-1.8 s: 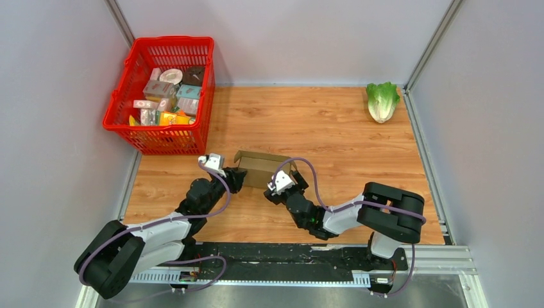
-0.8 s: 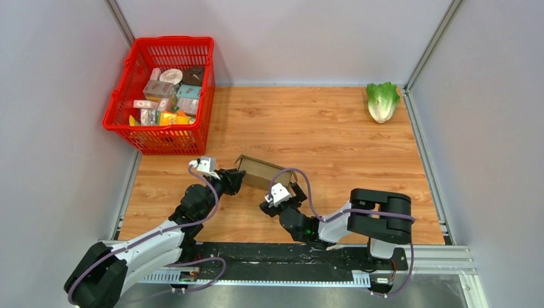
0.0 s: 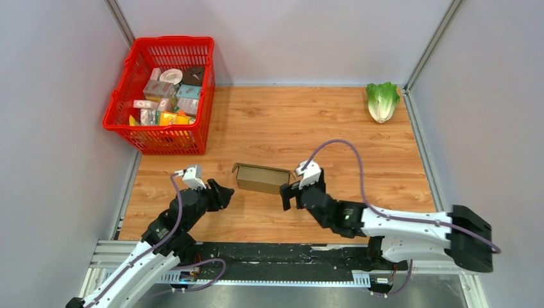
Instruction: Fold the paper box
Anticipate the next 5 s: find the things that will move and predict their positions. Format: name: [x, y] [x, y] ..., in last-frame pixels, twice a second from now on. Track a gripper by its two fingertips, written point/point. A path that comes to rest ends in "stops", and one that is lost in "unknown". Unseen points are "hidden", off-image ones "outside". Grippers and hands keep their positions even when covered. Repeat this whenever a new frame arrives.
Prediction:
robot's left gripper: [222, 190]/[232, 189] [226, 177]/[237, 178] [231, 167]/[241, 170] [237, 166]/[241, 167] [241, 168]/[241, 168] [242, 169]/[242, 169] [242, 171]/[242, 171] [243, 173]/[243, 173] [243, 173]/[243, 173] [242, 177]/[242, 177] [242, 179]/[242, 179]
robot's right gripper: [281, 190]/[305, 180] [291, 180]/[305, 174] [288, 181]/[301, 175] [290, 179]/[296, 176] [291, 177]/[292, 177] [292, 177]/[292, 177] [292, 178]/[293, 178] [293, 180]/[293, 180] [293, 181]/[293, 181] [292, 180]/[292, 180] [283, 187]/[303, 181]

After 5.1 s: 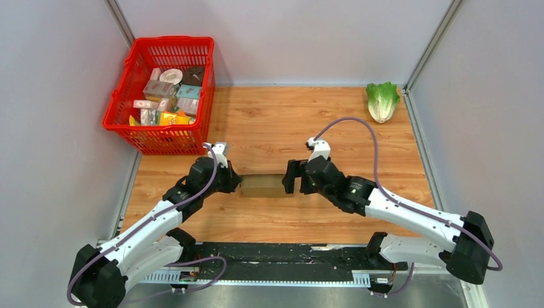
robot's left gripper: [241, 179]/[241, 179] [241, 179]/[241, 179] [240, 180]/[240, 180] [232, 189]/[240, 190] [241, 183]/[244, 184] [247, 172]/[247, 172] [244, 181]/[244, 181] [243, 183]/[243, 183] [242, 184]/[242, 184] [241, 186]/[241, 186] [231, 176]/[240, 177]
robot's right gripper: [284, 180]/[308, 178] [282, 165]/[299, 172] [283, 173]/[296, 180] [280, 178]/[294, 181] [279, 179]/[294, 180] [280, 179]/[295, 180] [281, 179]/[299, 180] [287, 187]/[300, 185] [287, 183]/[301, 181] [288, 192]/[301, 189] [282, 185]/[300, 181]

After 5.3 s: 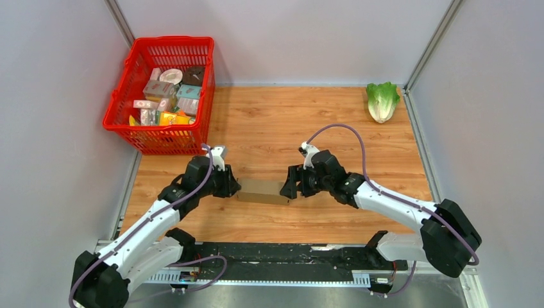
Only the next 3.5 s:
brown cardboard box: [263, 191] [265, 203] [267, 209] [243, 209] [231, 207] [227, 205] [208, 209] [197, 209]
robot's left gripper: [235, 186]/[239, 187] [232, 201]/[237, 201] [236, 198]/[242, 198] [232, 198]/[238, 199] [245, 195]/[256, 202] [237, 197]/[246, 203] [215, 198]/[223, 201] [200, 200]/[208, 201]
robot's right gripper: [281, 192]/[296, 188] [290, 209]/[301, 206] [283, 204]/[298, 200] [243, 187]/[257, 183] [287, 173]/[308, 171] [291, 175]/[311, 172] stops

